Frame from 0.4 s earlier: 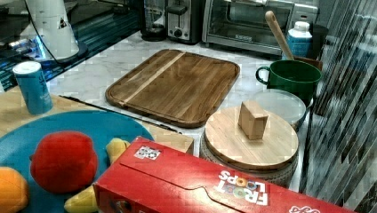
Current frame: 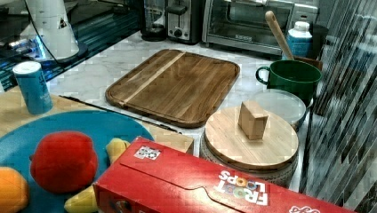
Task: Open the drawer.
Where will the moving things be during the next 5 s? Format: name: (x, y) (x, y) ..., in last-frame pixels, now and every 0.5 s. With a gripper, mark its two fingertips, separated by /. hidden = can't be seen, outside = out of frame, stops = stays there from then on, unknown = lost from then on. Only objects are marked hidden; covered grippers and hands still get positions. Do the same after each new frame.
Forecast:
wooden drawer with black handle: (80, 155) (80, 155) (80, 155) (80, 155) (80, 155) (80, 155) (80, 155) (80, 155) (80, 155) (86, 149) (104, 132)
robot gripper: outside outside (150, 43)/(174, 34) (140, 62)/(165, 51) (124, 94)/(150, 80) (121, 106)/(148, 93) (118, 118)/(146, 105) (115, 122)/(143, 110) (110, 121)/(141, 109) (121, 116)/(148, 101) (140, 105)/(166, 92)

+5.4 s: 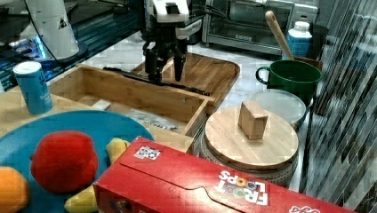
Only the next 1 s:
wooden drawer with black handle: (120, 117) (125, 113) (130, 108)
robot gripper: (156, 92)/(178, 81) (160, 88)/(181, 77) (164, 83)/(184, 73)

